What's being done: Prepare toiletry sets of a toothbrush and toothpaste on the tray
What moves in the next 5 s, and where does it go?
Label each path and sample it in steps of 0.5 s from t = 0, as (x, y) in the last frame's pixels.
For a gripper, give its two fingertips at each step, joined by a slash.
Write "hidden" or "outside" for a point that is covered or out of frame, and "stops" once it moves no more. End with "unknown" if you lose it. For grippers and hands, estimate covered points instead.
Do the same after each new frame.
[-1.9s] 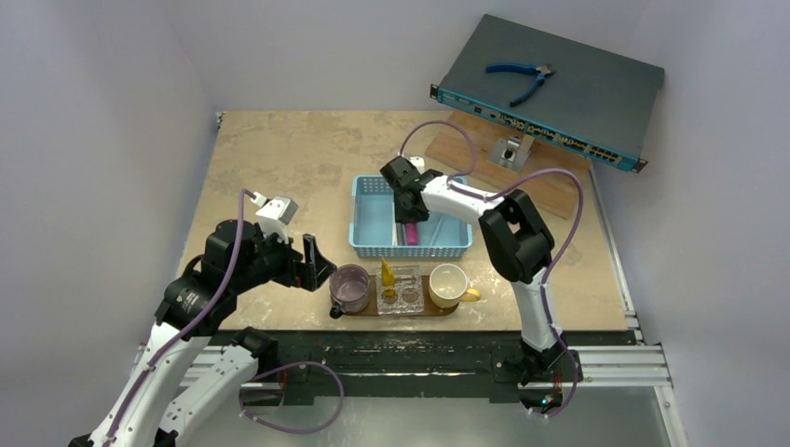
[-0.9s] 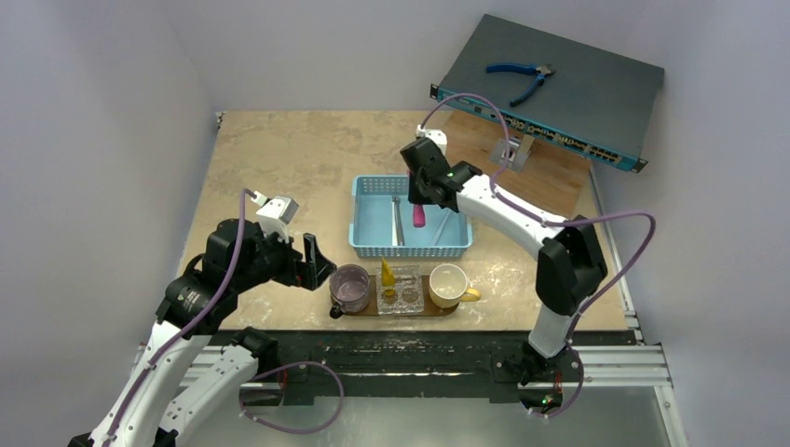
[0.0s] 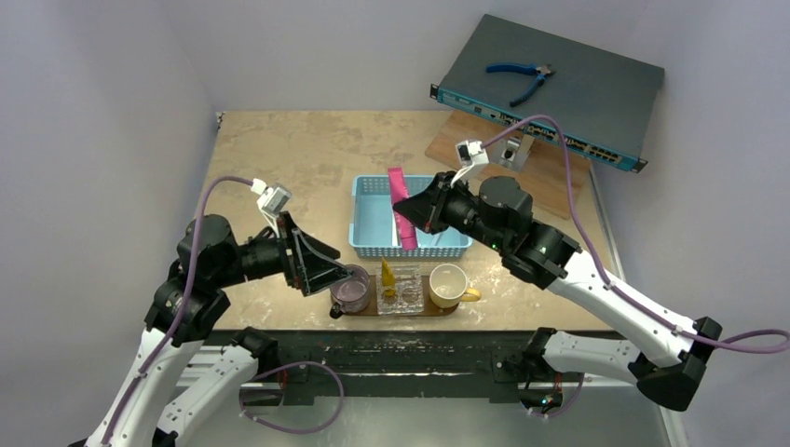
pink toothpaste tube: (402, 207) (375, 223) (352, 225) (340, 225) (342, 229) (344, 238) (342, 255) (344, 261) hidden (352, 263) (354, 267)
robot's left gripper: (340, 252)/(353, 269) (351, 257)/(355, 271) (354, 252)/(355, 264) (355, 255)/(356, 259) (355, 258)/(356, 261) (351, 269)/(355, 273) (336, 284)/(342, 292) (328, 286)/(335, 295) (330, 283)/(338, 293) (330, 283)/(337, 293) (333, 283)/(342, 298)
robot's right gripper: (397, 203)/(399, 203) (368, 218)/(369, 218) (344, 219)/(344, 219) (333, 223)/(334, 223) (336, 226)/(339, 224) (356, 216)/(368, 211) (364, 222)/(385, 216) (368, 243)/(386, 239) (354, 255)/(368, 252) (359, 256)/(363, 255) (362, 257)/(362, 257)

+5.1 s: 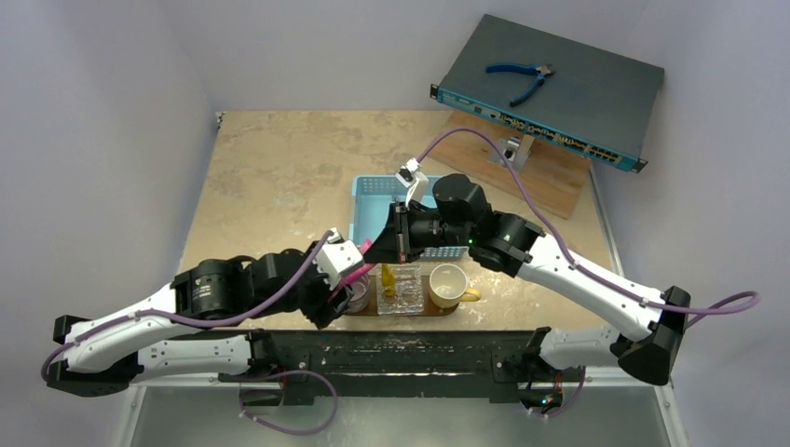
pink toothpaste tube: (354, 268) (375, 265) (403, 256) (409, 264) (406, 268) (405, 272) stops
robot's left gripper: (333, 278)/(349, 305) (336, 273)/(358, 312) (324, 254)/(353, 283) (294, 240)/(330, 248) (295, 247)/(329, 255) stops
robot's right gripper: (364, 256)/(365, 256) (394, 248)/(394, 248) (416, 244)/(416, 244) (418, 250)/(419, 249) (410, 253)/(411, 253) (406, 257)/(406, 257) (405, 264)/(406, 264) (405, 269)/(405, 269) (399, 270)/(411, 265) (395, 224)/(411, 219) (387, 206)/(403, 203)

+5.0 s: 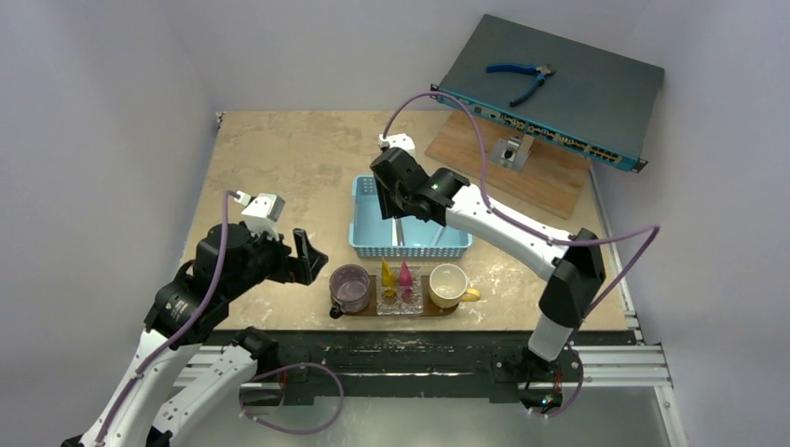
gray toothbrush: (400, 221) (400, 221) (400, 221) (400, 221) (400, 221) (400, 220) (401, 215) (402, 192) (384, 186) (365, 186) (360, 185)
white toothbrush: (394, 222) (394, 222) (394, 222) (391, 223) (377, 225) stops
robot's left gripper: (291, 248)/(326, 256) (290, 248)/(326, 256) (296, 245)/(331, 253) (298, 243)/(334, 251) (299, 243)/(334, 251) (299, 243)/(334, 251) (302, 241)/(337, 249) (312, 231)/(346, 240) (337, 216)/(366, 225) (357, 209)/(380, 216) (366, 214)/(378, 218)
robot's right gripper: (387, 206)/(404, 203) (384, 208)/(400, 206) (394, 207)/(405, 206) (396, 210)/(404, 209) (397, 213)/(400, 213) (398, 212)/(399, 212) (399, 200)/(399, 200) (400, 170)/(401, 170) (390, 149)/(390, 149) (363, 165)/(363, 165) (359, 163)/(359, 163)

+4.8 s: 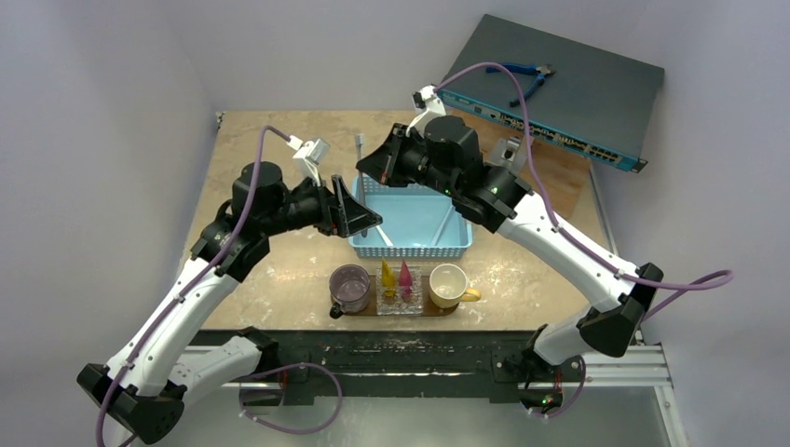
gray toothbrush: (362, 185) (358, 185) (352, 197) (346, 209) (340, 215) (336, 217) (335, 218) (334, 219) (337, 220) (353, 223) (386, 228)
robot's left gripper: (363, 212)/(380, 217) (370, 217)/(371, 217) (359, 228)/(361, 229) (341, 247)/(343, 249) (327, 245)/(330, 247) (327, 245)/(329, 247) (327, 246)/(329, 248) (327, 247)/(329, 249) (326, 245)/(331, 250) (318, 239)/(345, 262) (326, 239)/(358, 266)
robot's right gripper: (360, 163)/(360, 164) (359, 161)/(359, 162) (355, 170)/(368, 170) (350, 177)/(368, 174) (351, 189)/(368, 186) (343, 192)/(357, 190) (342, 190)/(352, 189) (344, 191)/(350, 191) (347, 191)/(348, 191) (362, 194)/(362, 194) (404, 198)/(404, 197)

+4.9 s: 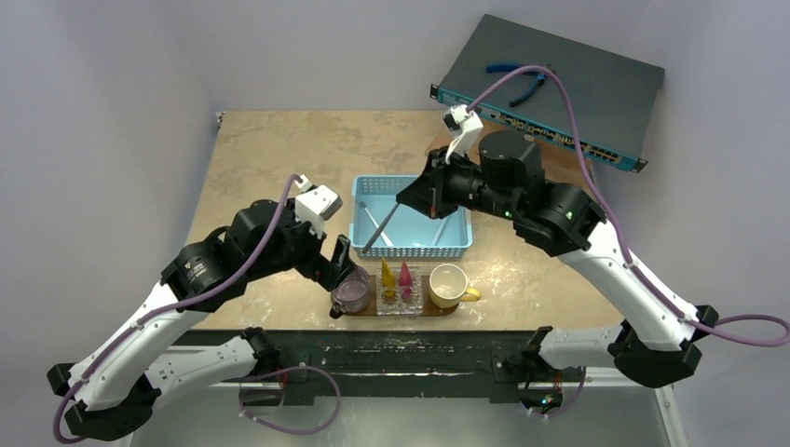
gray toothbrush: (384, 223) (402, 261) (416, 279) (418, 282) (417, 285) (417, 288) (417, 292) (418, 298) stops
robot's left gripper: (324, 239)/(356, 266) (328, 229)/(359, 249) (318, 229)/(350, 240) (319, 239)/(350, 248) stops
robot's right gripper: (400, 195)/(401, 194) (414, 234)/(415, 234) (418, 265)/(419, 265) (419, 271)/(420, 271) (416, 268)/(417, 268) (418, 274)/(419, 274) (415, 279)/(416, 279) (413, 286)/(414, 285) (413, 290)/(414, 289) (414, 291)/(415, 291) (414, 294)/(421, 290)

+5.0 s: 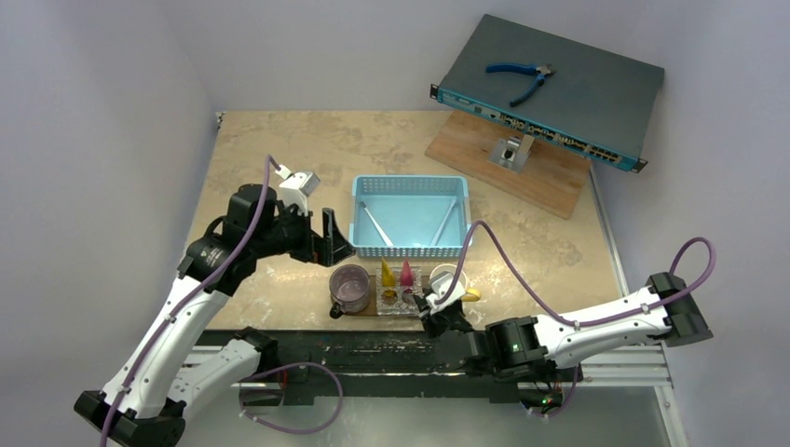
white toothbrush: (377, 225) (377, 225) (377, 225) (377, 225) (377, 225) (377, 225) (377, 225) (377, 225) (382, 221) (390, 215) (390, 190)
robot's left gripper: (323, 240)/(354, 249) (325, 239)/(356, 248) (325, 237)/(355, 246) (316, 234)/(349, 244) (308, 237)/(342, 247) (307, 239)/(340, 249) (307, 239)/(340, 249) (307, 239)/(340, 249) (307, 238)/(340, 248) (306, 234)/(340, 245) (308, 231)/(342, 242)
robot's right gripper: (414, 294)/(421, 289) (402, 277)/(413, 270) (400, 226)/(414, 219) (371, 201)/(385, 192) (370, 210)/(382, 202) (371, 225)/(383, 218) (376, 236)/(388, 228) (379, 236)/(383, 234) (384, 234)/(385, 234) (392, 217)/(392, 217) (395, 194)/(395, 194)

